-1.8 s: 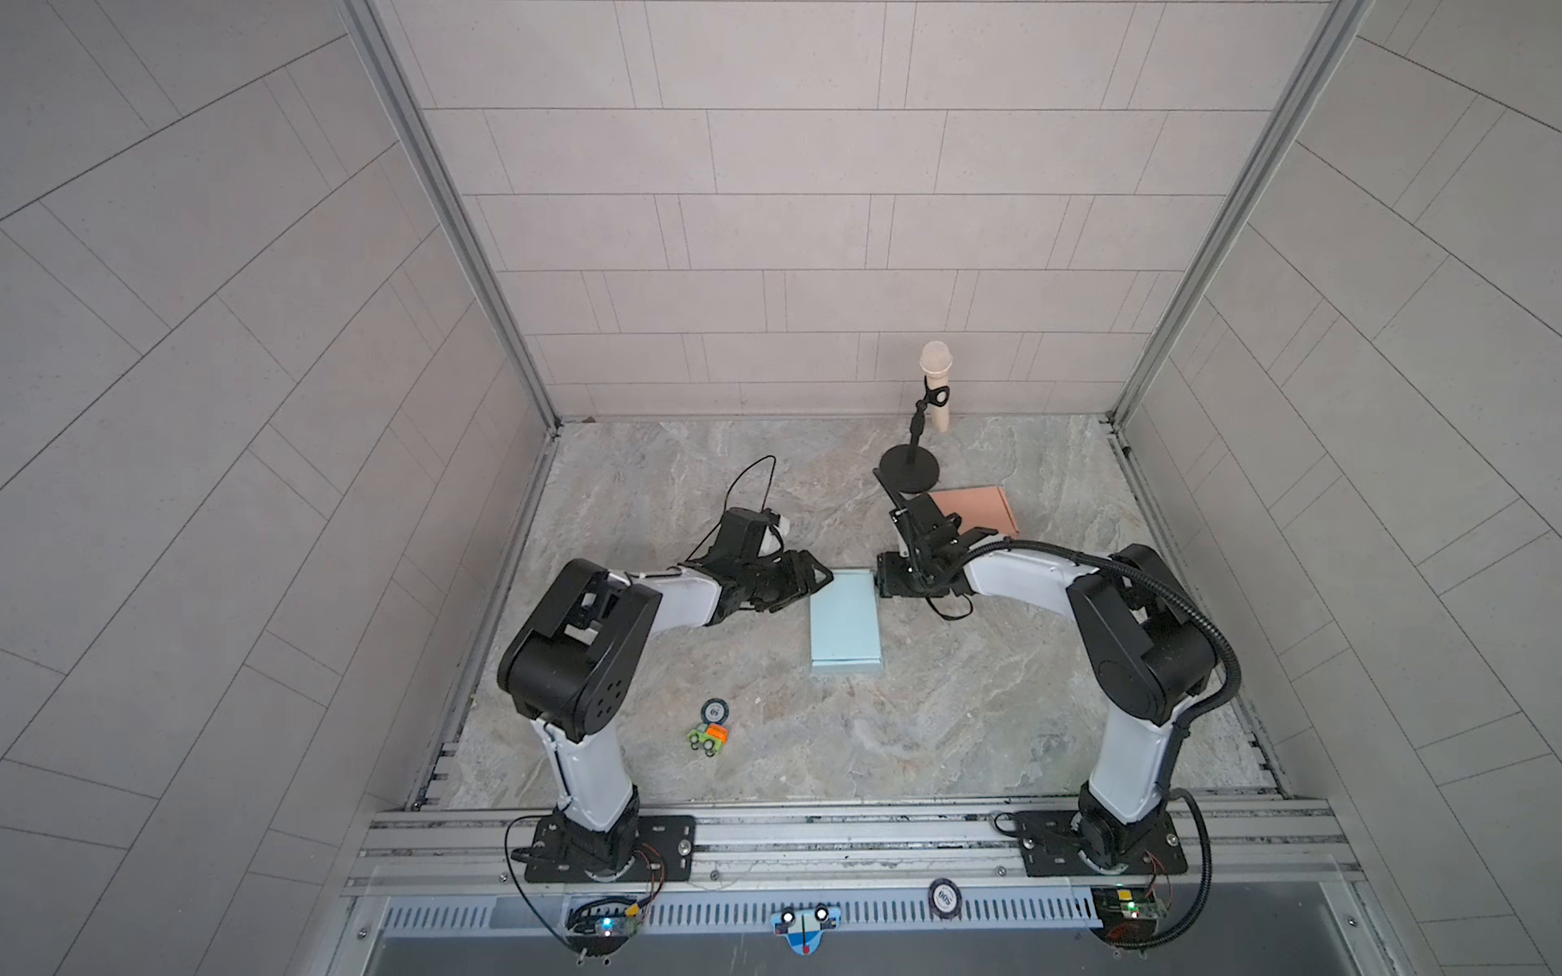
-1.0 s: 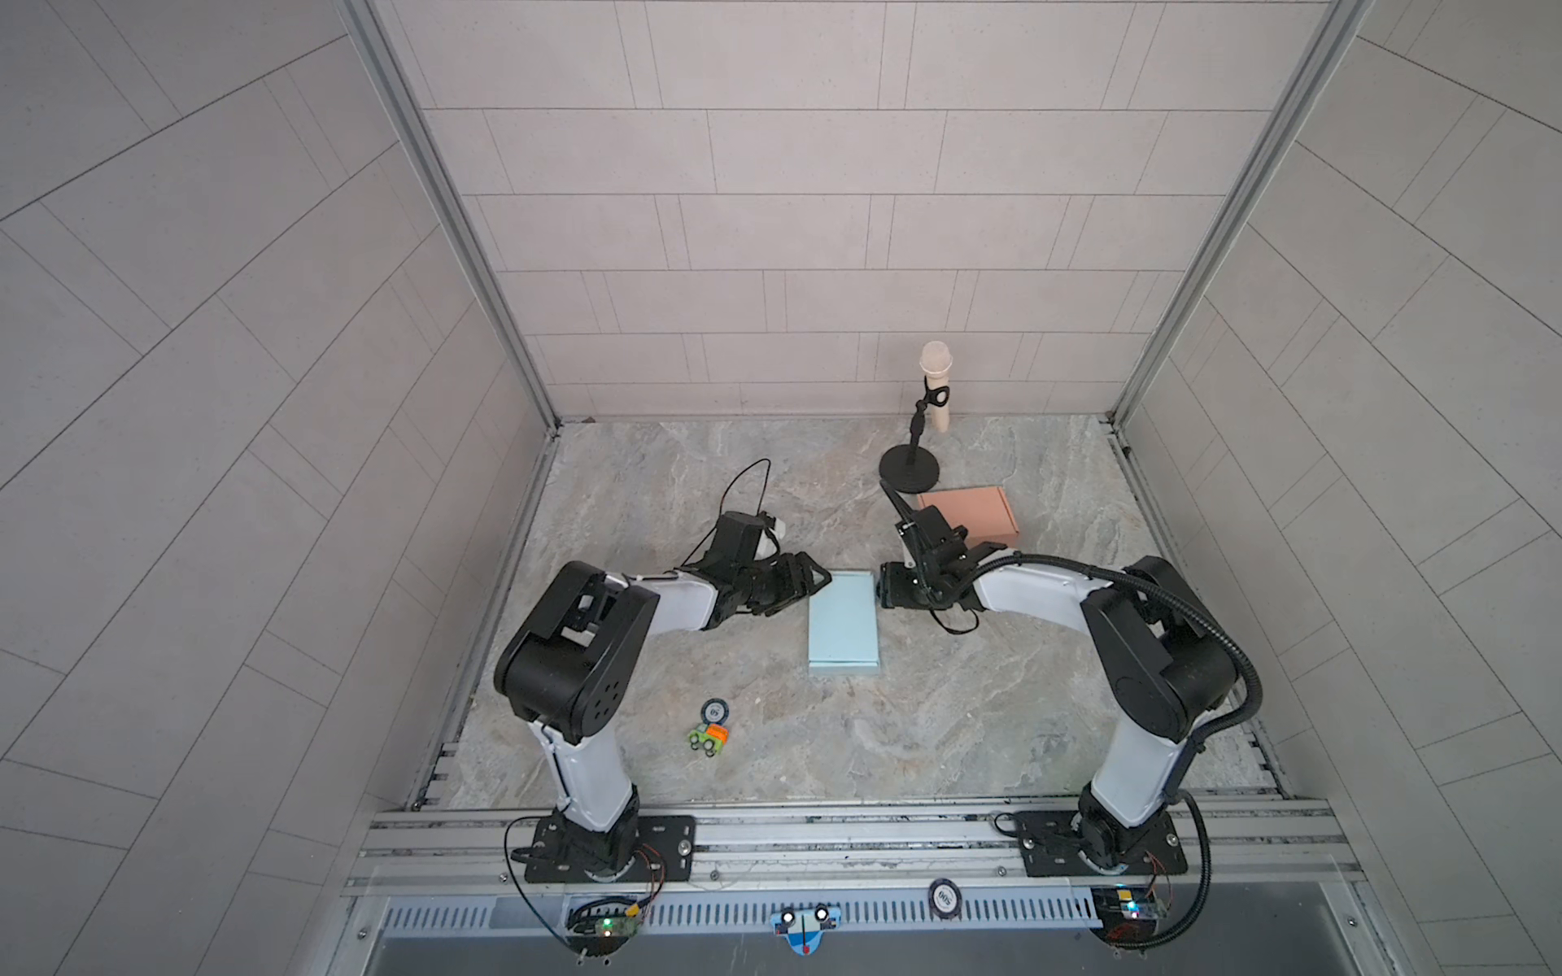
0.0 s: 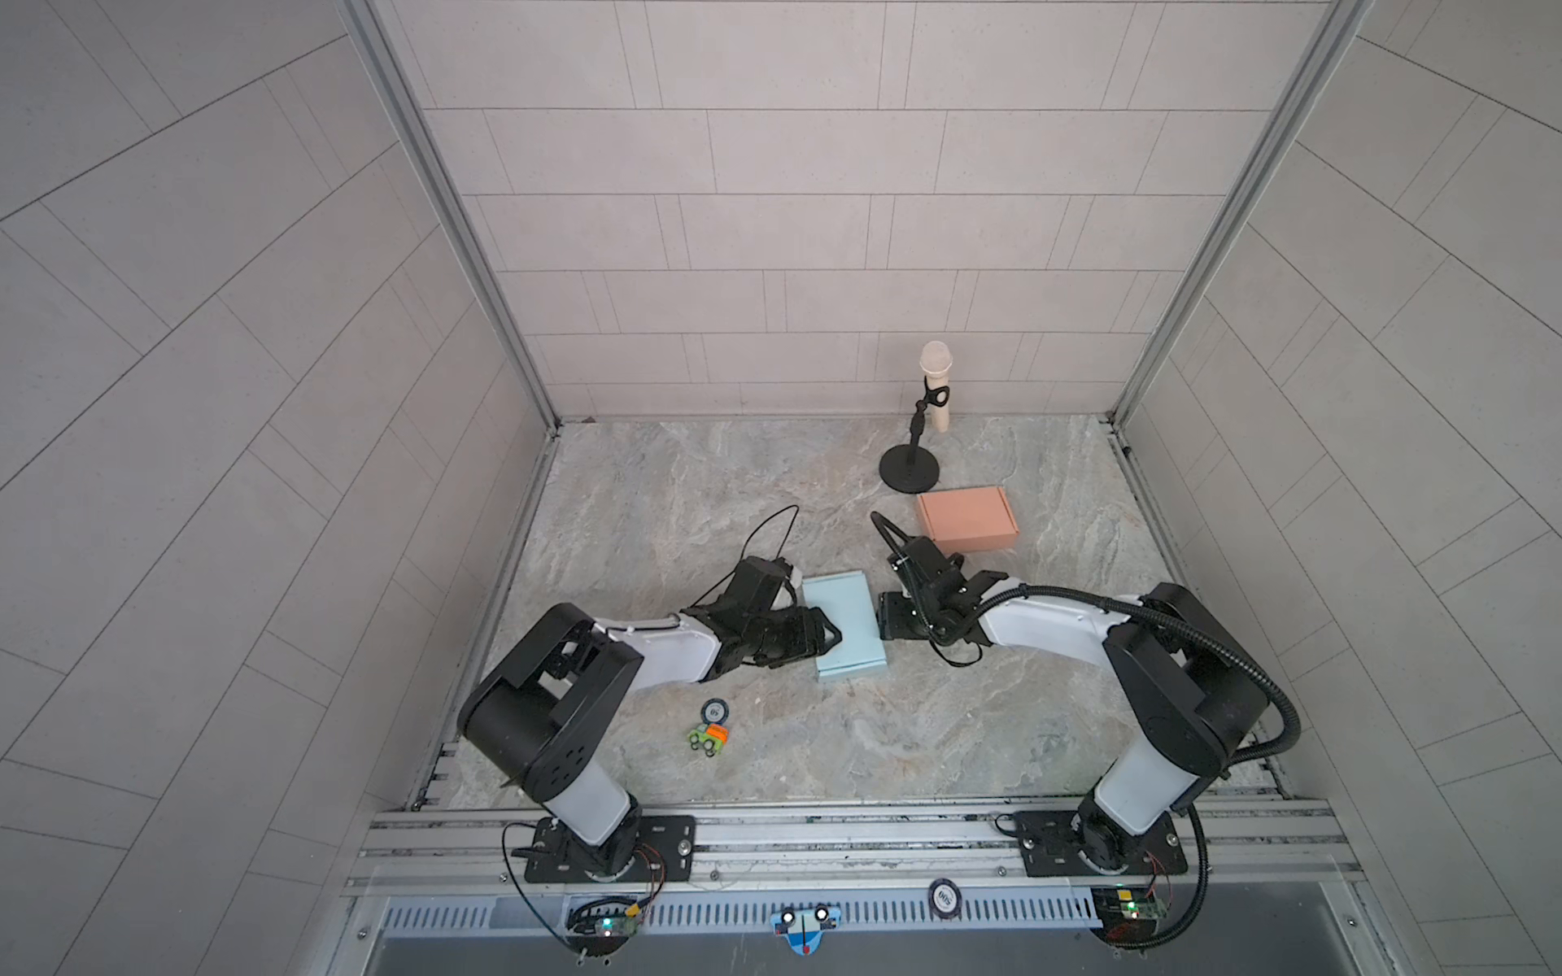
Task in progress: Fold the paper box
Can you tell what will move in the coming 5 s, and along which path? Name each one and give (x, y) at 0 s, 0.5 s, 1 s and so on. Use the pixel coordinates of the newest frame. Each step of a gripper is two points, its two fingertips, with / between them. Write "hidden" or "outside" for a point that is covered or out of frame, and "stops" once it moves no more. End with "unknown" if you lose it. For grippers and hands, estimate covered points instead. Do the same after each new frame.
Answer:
left gripper: (840, 632)/(837, 642) (837, 630)/(834, 640) (836, 644)/(834, 652) (837, 651)/(835, 660) (841, 651)/(839, 660) (843, 651)/(841, 661) (842, 651)/(839, 661) (837, 647)/(835, 657) (828, 647)/(826, 656) (837, 672)/(834, 682) (844, 673)/(841, 682)
right gripper: (879, 625)/(879, 615) (887, 644)/(887, 634) (884, 668)/(884, 658) (879, 674)/(879, 665) (884, 678)/(884, 668) (887, 674)/(887, 665) (885, 666)/(885, 656) (882, 666)/(882, 656) (885, 659)/(885, 649) (868, 596)/(868, 587) (840, 572)/(840, 562)

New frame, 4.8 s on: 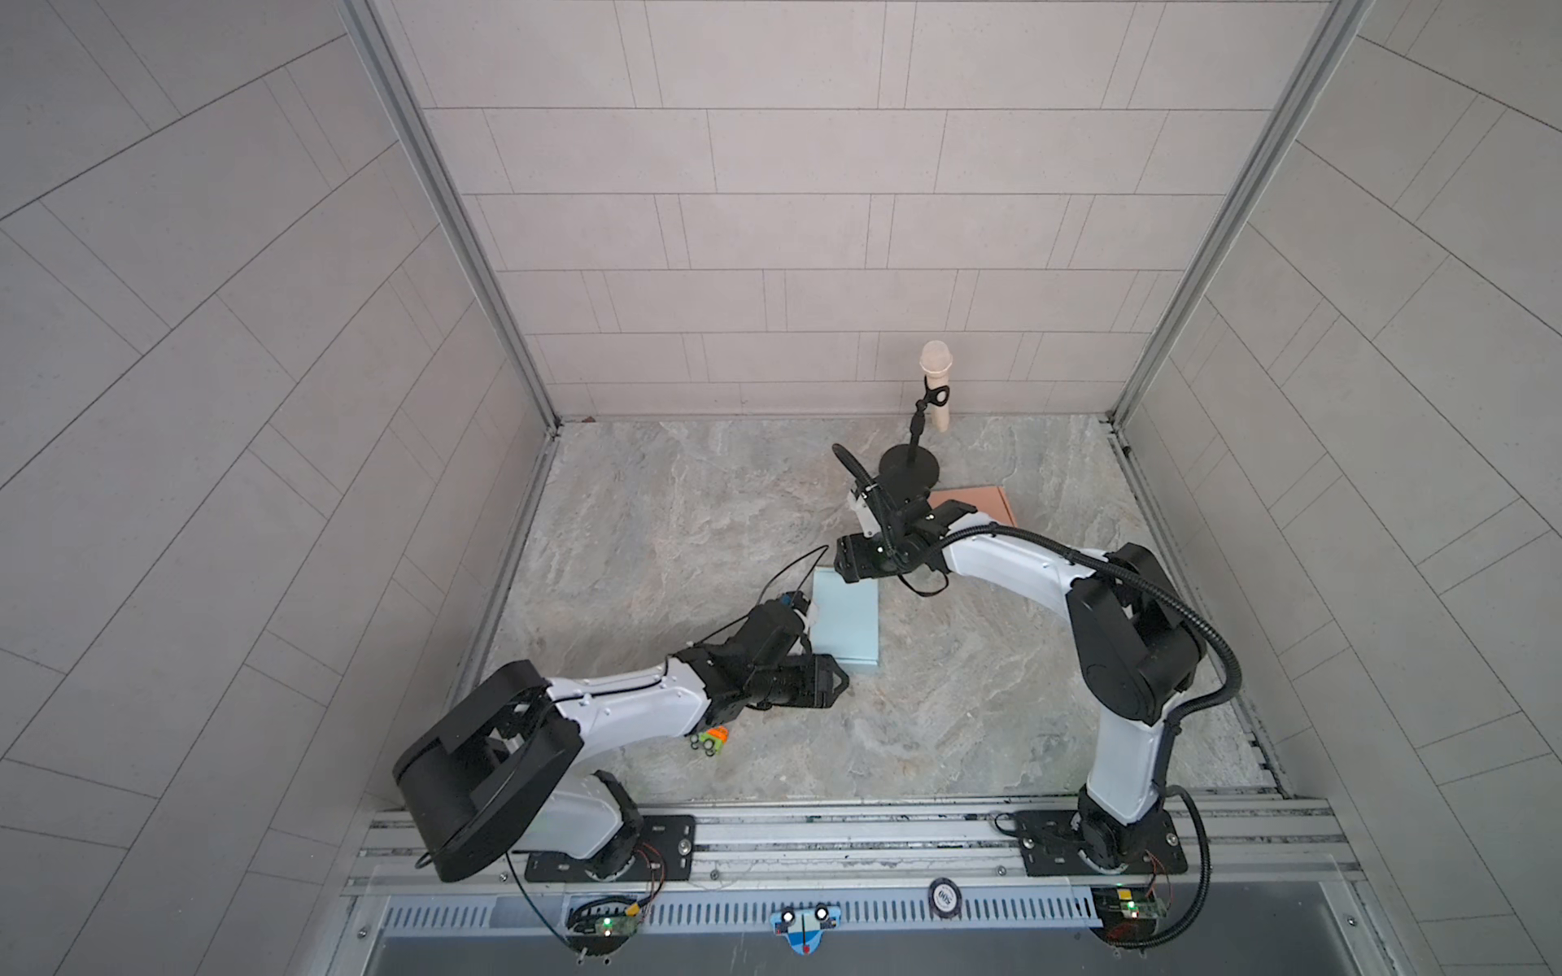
light blue paper box: (844, 620) (847, 620) (849, 620) (853, 631) (848, 619) (833, 586) (827, 559) (825, 543) stops
left gripper: (847, 678)/(844, 688) (839, 664)/(837, 674) (831, 649)/(829, 659) (826, 635)/(824, 645) (819, 601)/(819, 610) (806, 562)/(806, 571) (802, 536)/(800, 546) (801, 521)/(799, 531) (801, 518)/(801, 529) (801, 516)/(802, 528) (787, 529)/(788, 546)
right gripper: (837, 569)/(837, 559) (844, 577)/(844, 568) (850, 586)/(850, 577) (864, 613)/(864, 604) (861, 614)/(861, 604) (845, 583)/(845, 573) (838, 555)/(838, 547) (833, 538)/(833, 530) (827, 536)/(827, 526) (822, 533)/(822, 521) (851, 548)/(851, 532)

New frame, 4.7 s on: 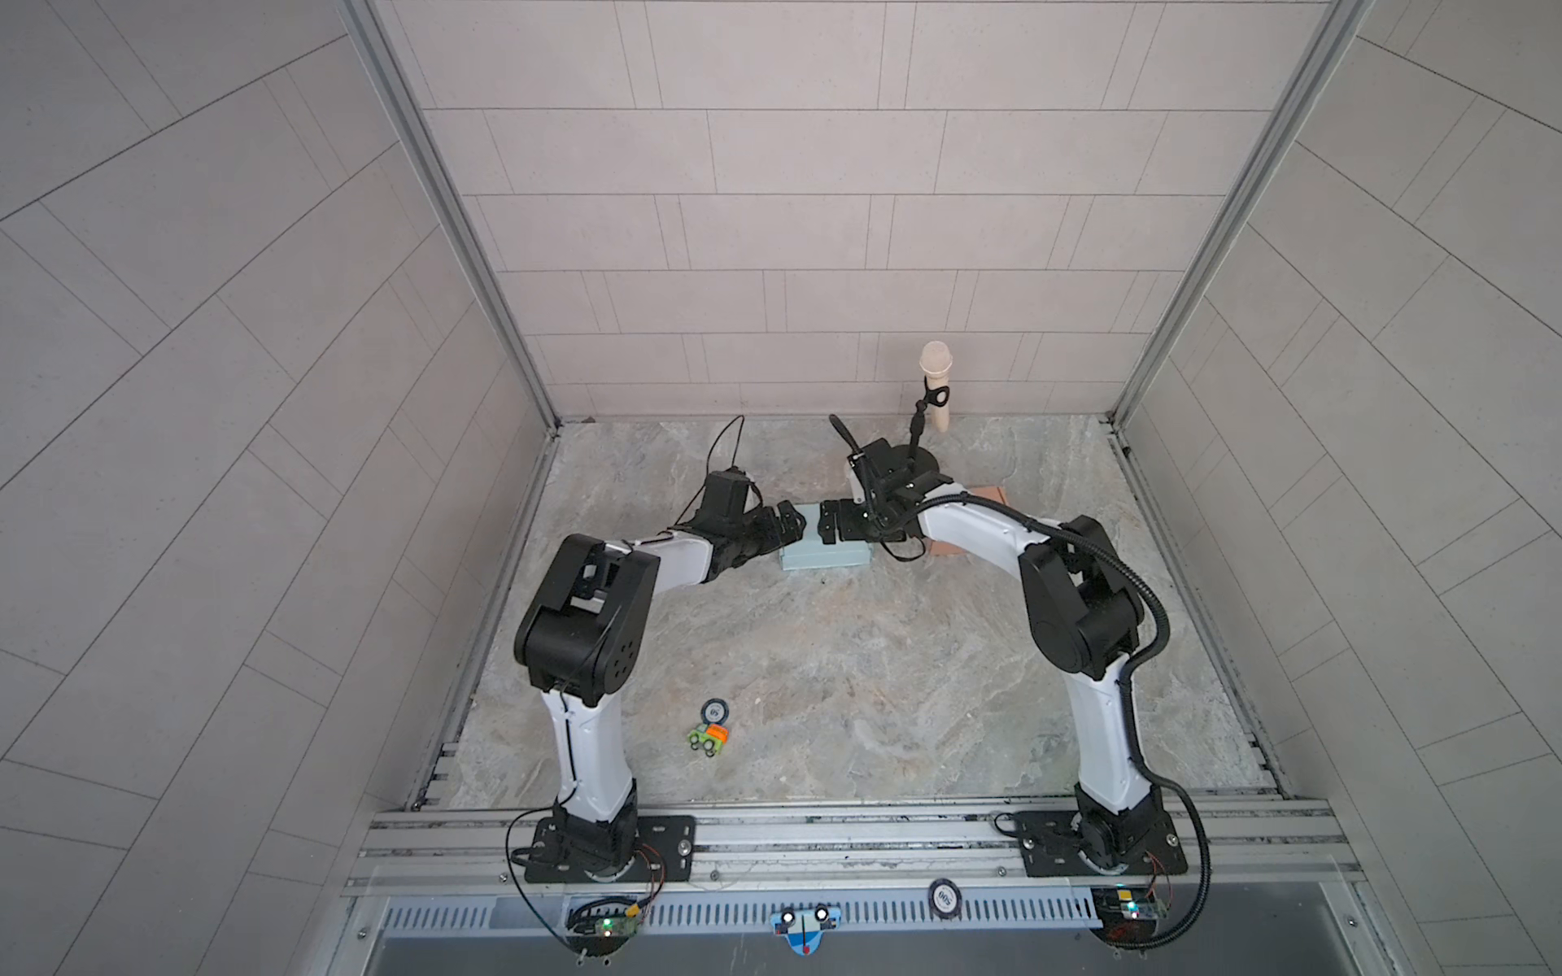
left gripper: (801, 515)/(803, 527) (777, 539)/(779, 558) (754, 564)/(754, 589) (688, 578)/(723, 591) (612, 590)/(689, 586) (574, 610)/(668, 595) (575, 623)/(663, 606) (577, 610)/(661, 590) (580, 584)/(659, 565) (583, 559)/(657, 539) (592, 554)/(660, 538)
right gripper: (820, 532)/(820, 520) (872, 559)/(871, 541) (924, 585)/(922, 562) (980, 600)/(1014, 588) (1036, 612)/(1116, 616) (1063, 619)/(1163, 633) (1065, 617)/(1162, 635) (1062, 601)/(1157, 621) (1049, 577)/(1143, 600) (1037, 554)/(1130, 578) (1026, 552)/(1123, 579)

